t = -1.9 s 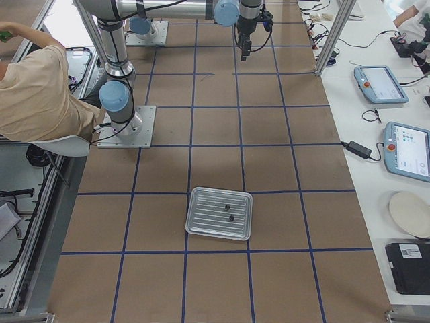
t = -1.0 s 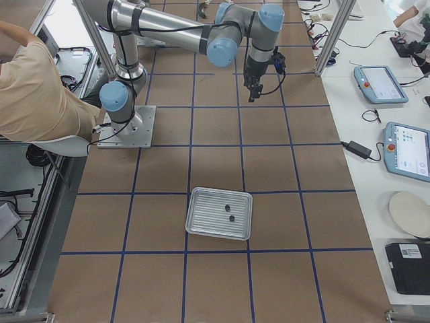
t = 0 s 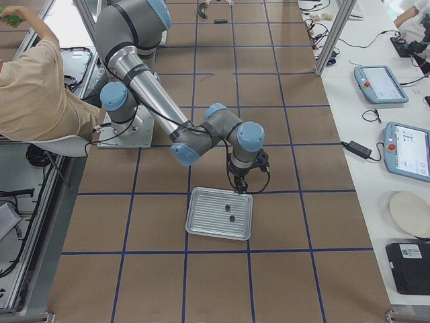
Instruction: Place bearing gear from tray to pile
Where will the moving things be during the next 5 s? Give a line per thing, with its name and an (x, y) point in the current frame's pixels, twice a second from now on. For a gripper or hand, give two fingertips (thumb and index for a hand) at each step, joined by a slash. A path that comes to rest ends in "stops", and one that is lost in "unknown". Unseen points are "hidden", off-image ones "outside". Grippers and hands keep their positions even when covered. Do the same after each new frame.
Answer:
small black bearing gear: (227, 207) (227, 207) (227, 207) (227, 207) (228, 207) (230, 205) (232, 204) (229, 167) (225, 117) (220, 66) (216, 69)
human hand on the right: (9, 17)/(2, 15) (24, 12)/(18, 12) (38, 7)/(32, 8) (39, 5)/(34, 7) (40, 5)/(34, 6) (41, 6)/(35, 7) (41, 8)/(35, 8) (43, 7)/(37, 7) (46, 4)/(41, 4) (49, 2)/(44, 1) outside
robot's right gripper: (231, 173)/(237, 192) (230, 195)/(236, 212) (226, 197)/(232, 212) (224, 200)/(228, 211) (223, 201)/(227, 211) (224, 206)/(226, 210) (227, 198)/(228, 202) (241, 146)/(242, 149) (238, 89)/(238, 92) (218, 61)/(217, 64) (215, 63)/(215, 66)

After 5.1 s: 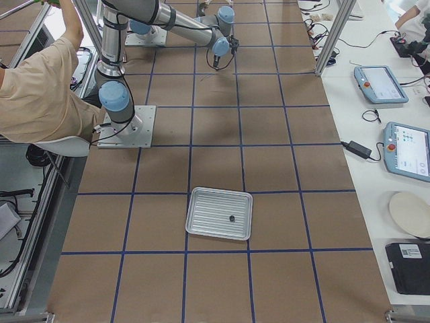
small black bearing gear: (215, 69) (215, 69) (215, 69) (215, 69) (215, 69) (215, 69) (215, 69) (222, 55) (232, 36) hidden hidden
small black bearing gear: (232, 218) (232, 218) (232, 218) (232, 218) (232, 218) (232, 218) (232, 218) (232, 218) (232, 217) (237, 205) (242, 194)
robot's left gripper: outside/(217, 0) outside/(219, 6) (221, 17)/(220, 26) (222, 40)/(220, 50) (220, 55)/(217, 64) (217, 63)/(214, 71) (215, 68)/(214, 72) (221, 62)/(220, 64) (232, 34)/(231, 37) (233, 13)/(232, 16) (226, 5)/(226, 7)
robot's right gripper: (216, 63)/(215, 66) (233, 69)/(233, 80) (244, 98)/(245, 112) (242, 147)/(246, 165) (230, 197)/(235, 216) (226, 204)/(231, 223) (228, 205)/(232, 224) (231, 211)/(235, 229) (231, 211)/(234, 227) (231, 217)/(232, 222) (236, 196)/(238, 201)

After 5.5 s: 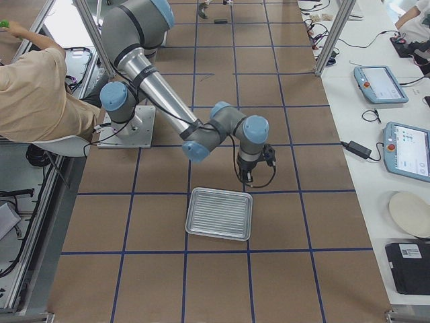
small black bearing gear: (247, 182) (232, 124) (218, 70) (219, 67) stops
human hand on the right: (6, 26)/(2, 28) (7, 25)/(4, 25) (11, 25)/(8, 23) (36, 31)/(39, 26) (72, 47)/(82, 43) outside outside outside outside outside outside
robot's left gripper: (221, 7)/(221, 8) (218, 12)/(218, 14) (217, 15)/(217, 16) (218, 11)/(219, 16) (228, 2)/(229, 9) (233, 11)/(233, 19) (230, 32)/(229, 42) (225, 51)/(224, 61) (220, 59)/(219, 69) (219, 62)/(218, 70) (218, 66)/(218, 70)
robot's right gripper: (244, 140)/(245, 144) (231, 91)/(231, 95) (218, 67)/(217, 70) (218, 64)/(217, 67) (226, 60)/(224, 70) (240, 51)/(240, 64) (237, 43)/(238, 56) (230, 41)/(231, 54) stops

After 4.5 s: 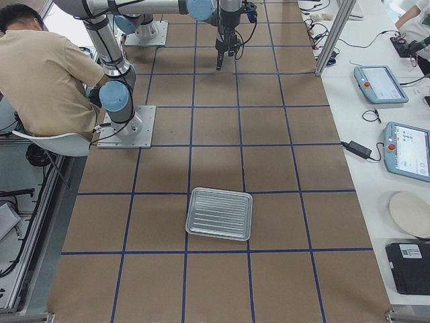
robot's left gripper: (219, 63)/(218, 71) (218, 66)/(218, 70) (223, 60)/(223, 62) (231, 34)/(231, 36) (228, 9)/(228, 11) (223, 4)/(222, 6) (218, 6)/(218, 8) (217, 10)/(217, 12) (217, 12)/(217, 13) (217, 10)/(217, 13) (221, 2)/(221, 8)

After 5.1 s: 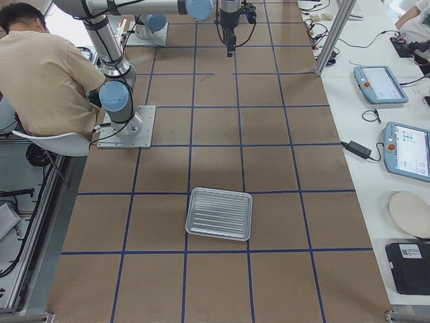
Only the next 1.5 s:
robot's left gripper: (222, 1)/(222, 7) outside outside outside

